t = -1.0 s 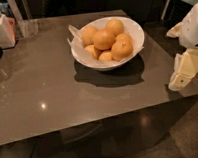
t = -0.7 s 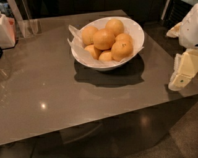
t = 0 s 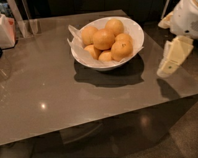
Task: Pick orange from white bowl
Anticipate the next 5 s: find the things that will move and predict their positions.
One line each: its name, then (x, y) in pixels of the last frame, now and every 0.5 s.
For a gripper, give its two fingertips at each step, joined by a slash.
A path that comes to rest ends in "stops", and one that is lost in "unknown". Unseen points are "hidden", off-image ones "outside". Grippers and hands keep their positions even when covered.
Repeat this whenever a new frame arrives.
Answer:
robot gripper with cream fingers: (161, 74)/(159, 25) (146, 58)/(146, 12) (136, 61)/(142, 21) (124, 67)/(138, 32) (123, 67)/(138, 32) (122, 63)/(136, 34) (120, 59)/(133, 37) (120, 61)/(133, 38) (119, 62)/(134, 40) (118, 60)/(131, 41) (119, 59)/(130, 42)

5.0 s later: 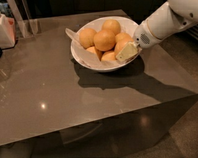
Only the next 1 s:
orange: (125, 48) (136, 40) (146, 32)
robot gripper with cream fingers: (119, 59)/(130, 42) (129, 53)/(140, 34) (138, 47)/(150, 26)

